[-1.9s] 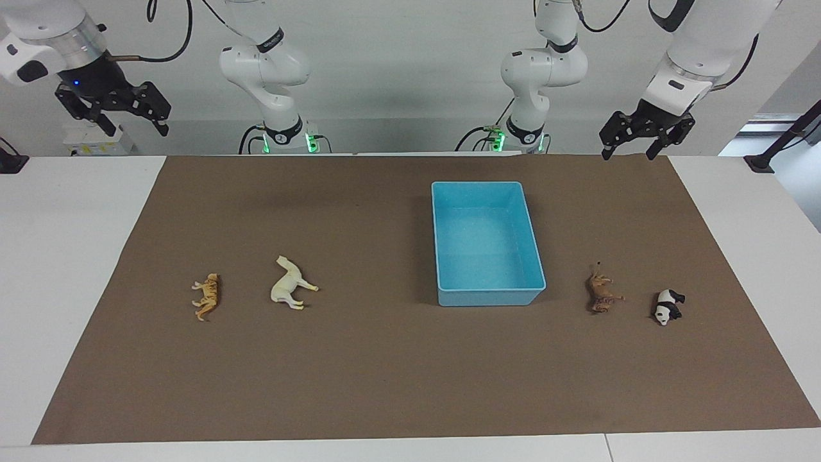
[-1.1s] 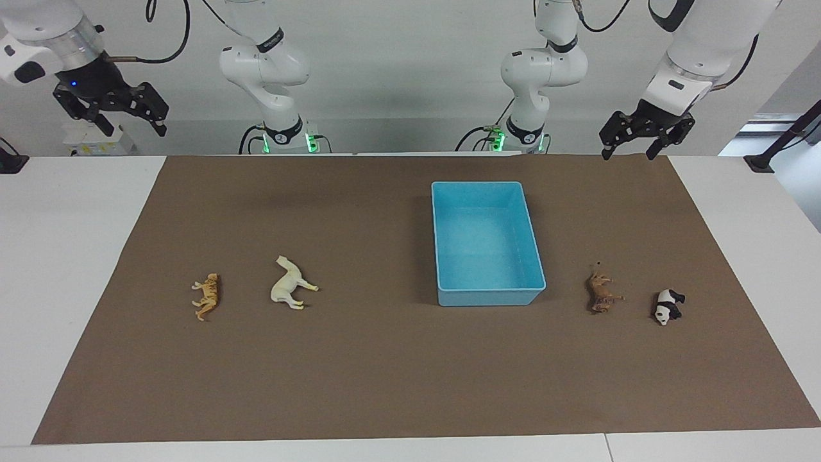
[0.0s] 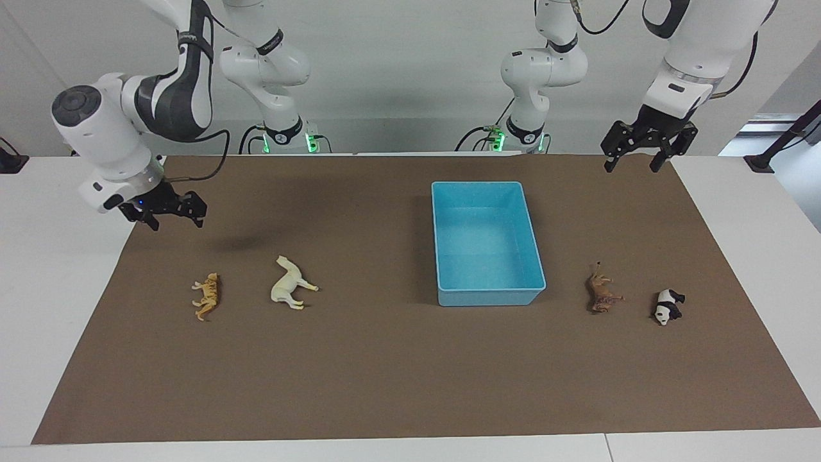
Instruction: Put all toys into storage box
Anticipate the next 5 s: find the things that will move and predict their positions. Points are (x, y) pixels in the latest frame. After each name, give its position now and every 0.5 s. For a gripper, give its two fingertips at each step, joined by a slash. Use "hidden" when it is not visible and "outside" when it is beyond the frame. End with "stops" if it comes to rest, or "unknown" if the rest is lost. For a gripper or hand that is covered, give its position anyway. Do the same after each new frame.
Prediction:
orange toy tiger: (207, 295) (207, 295) (207, 295) (207, 298) (199, 303) (188, 280) (219, 237) (374, 200) (466, 211) (470, 243) (477, 252)
brown toy lion: (602, 293) (602, 293) (602, 293) (599, 293) (603, 296) (606, 298) (607, 299) (607, 299) (608, 300) (612, 302) (594, 278)
robot's left gripper: (611, 168)/(653, 167) (607, 242)/(647, 240) (610, 310)/(645, 305) (595, 306)/(629, 302) (588, 302)/(622, 298) (595, 302)/(629, 298) (599, 303)/(631, 297) (603, 303)/(634, 294) (598, 305)/(627, 297) (606, 309)/(628, 303) (587, 275)/(611, 269)
robot's right gripper: (158, 226)/(198, 223) (161, 269)/(202, 261) (177, 296)/(215, 286) (186, 304)/(219, 296) (198, 304)/(211, 301) (189, 286)/(203, 283) (220, 230)/(235, 229) (379, 195)/(394, 198) (464, 213)/(476, 215) (455, 214)/(481, 222) (363, 223)/(400, 237)

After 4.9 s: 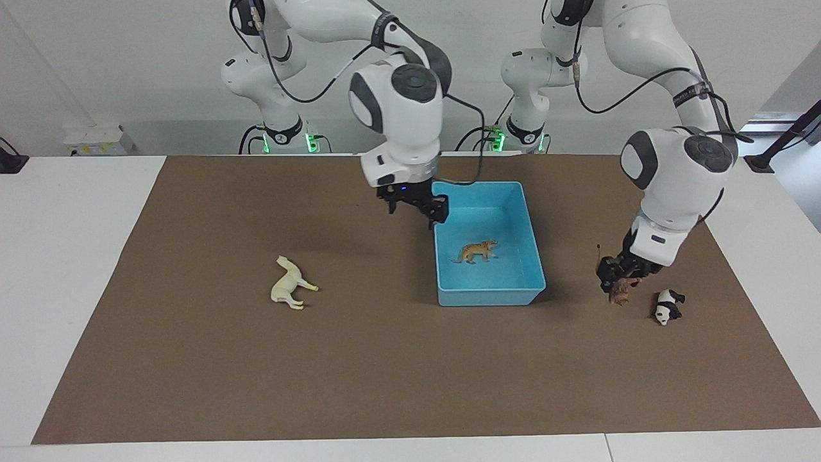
orange toy tiger: (477, 252) (476, 250) (471, 243) (467, 239) (467, 239) (467, 239) (467, 239) (467, 239) (467, 231) stops
cream toy horse: (290, 284) (290, 284) (290, 284) (290, 284) (290, 286) (290, 279) (367, 236) (465, 223) (485, 245) (490, 251) (489, 250)
brown toy lion: (617, 287) (511, 247) (489, 262) (476, 272) stops
black and white toy panda: (668, 305) (668, 305) (668, 305) (668, 305) (668, 305) (667, 305) (667, 307) (668, 308) (672, 293) (576, 268) (513, 249)
robot's left gripper: (606, 288)/(630, 283) (496, 243)/(525, 234) (566, 247)/(605, 241) (662, 265)/(704, 271) (658, 284)/(698, 295) (658, 298)/(698, 309) (659, 304)/(684, 311) (660, 305)/(680, 311) (671, 289)/(690, 292) (582, 260)/(600, 257) (489, 238)/(511, 231)
robot's right gripper: (395, 213)/(430, 228) (294, 255)/(328, 272) (264, 268)/(295, 282) (266, 281)/(298, 294) (271, 286)/(300, 298) (279, 283)/(293, 288) (345, 235)/(361, 241) (462, 223)/(478, 227) (465, 223)/(495, 232) (383, 220)/(419, 237) (248, 232)/(290, 242)

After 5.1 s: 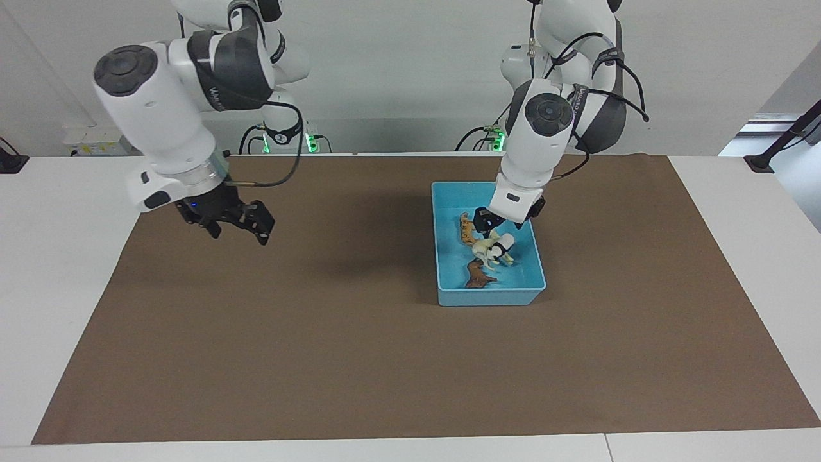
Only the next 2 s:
robot's left gripper: (487, 236)/(516, 228) (544, 242)/(581, 234) (613, 229)/(653, 221) (617, 177)/(658, 170) (629, 163)/(669, 158)
robot's right gripper: (220, 235)/(264, 242) (137, 239)/(183, 235) (112, 184)/(159, 180) (123, 156)/(170, 154) (119, 151)/(167, 151)

